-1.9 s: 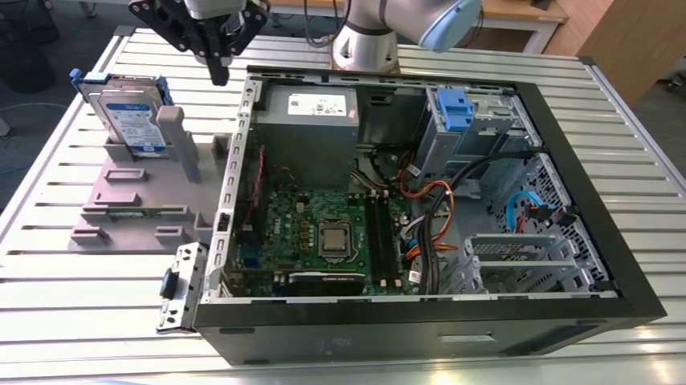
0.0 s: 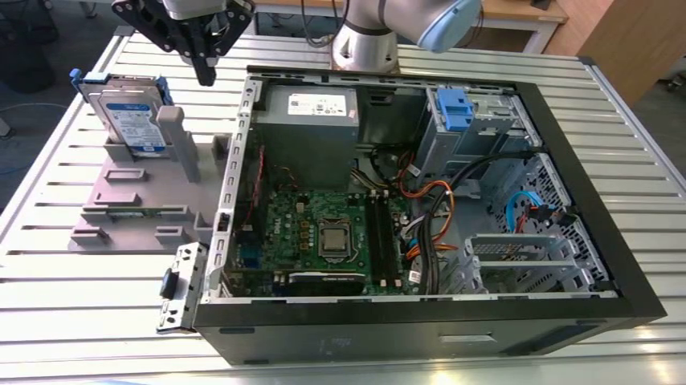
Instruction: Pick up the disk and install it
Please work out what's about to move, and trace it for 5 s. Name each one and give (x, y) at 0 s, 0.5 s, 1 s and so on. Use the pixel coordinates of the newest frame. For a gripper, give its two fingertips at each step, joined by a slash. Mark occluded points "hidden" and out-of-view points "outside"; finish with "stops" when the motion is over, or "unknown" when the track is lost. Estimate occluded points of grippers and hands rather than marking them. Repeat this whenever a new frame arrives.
gripper: (213, 85)/(213, 85) (211, 85)/(210, 85) (207, 85)/(206, 85) (203, 85)/(202, 85) (199, 85)/(198, 85) (195, 85)/(194, 85) (191, 85)/(190, 85) (187, 85)/(186, 85) (184, 85)/(183, 85) stops

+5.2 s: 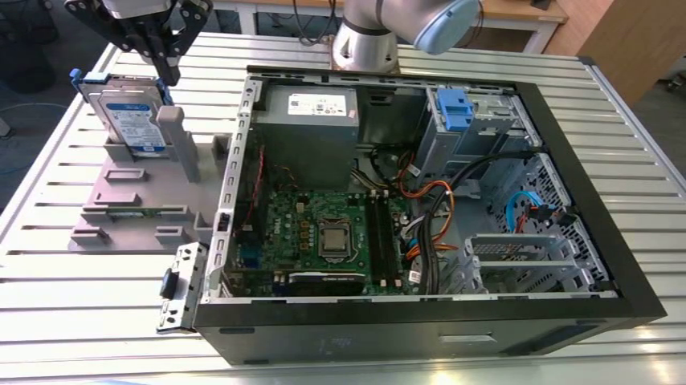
gripper: (177, 85)/(177, 85) (175, 85)/(174, 85) (172, 85)/(172, 85) (170, 85)/(170, 85) (168, 85)/(168, 85) (167, 85)/(166, 85) (165, 85)/(164, 85) stops

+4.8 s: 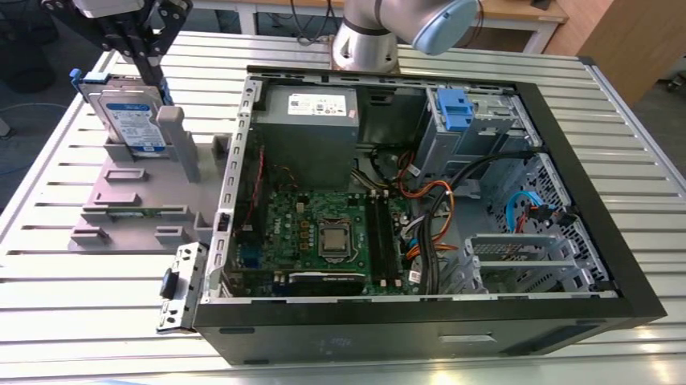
gripper: (160, 85)/(160, 85) (159, 85)/(158, 85) (158, 85)/(157, 85) (156, 85)/(156, 85) (155, 85)/(155, 85) (154, 85)/(154, 85) (151, 85)/(150, 85) (149, 85)/(149, 85) (147, 85)/(146, 85) stops

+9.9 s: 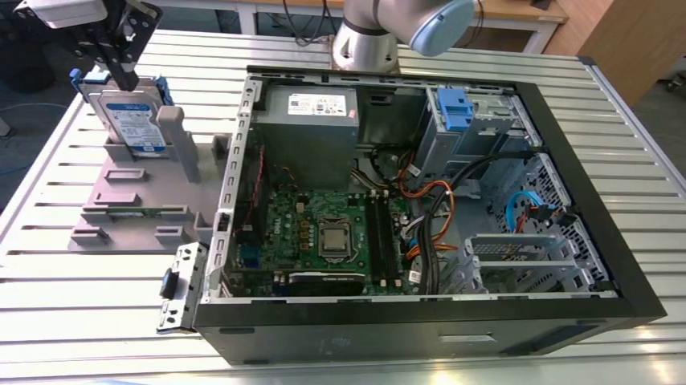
gripper: (136, 90)/(135, 90) (132, 89)/(132, 89) (129, 88)/(129, 88) (128, 87)/(128, 87) (127, 87)/(127, 87) (127, 87)/(126, 87) (126, 88)/(125, 88) (125, 89)/(125, 89) (125, 89)/(124, 89) (124, 90)/(123, 90) (122, 94)/(121, 94)

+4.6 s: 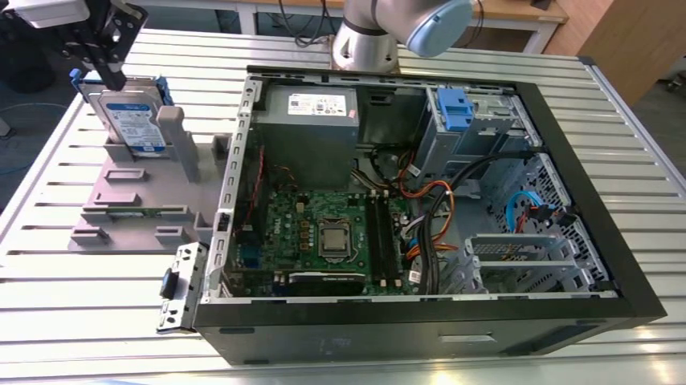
gripper: (124, 90)/(123, 90) (121, 95)/(121, 95) (121, 93)/(120, 93) (120, 93)/(119, 93) (117, 92)/(116, 92) (115, 93)/(114, 93) (112, 93)/(111, 93) (110, 93)/(109, 93) stops

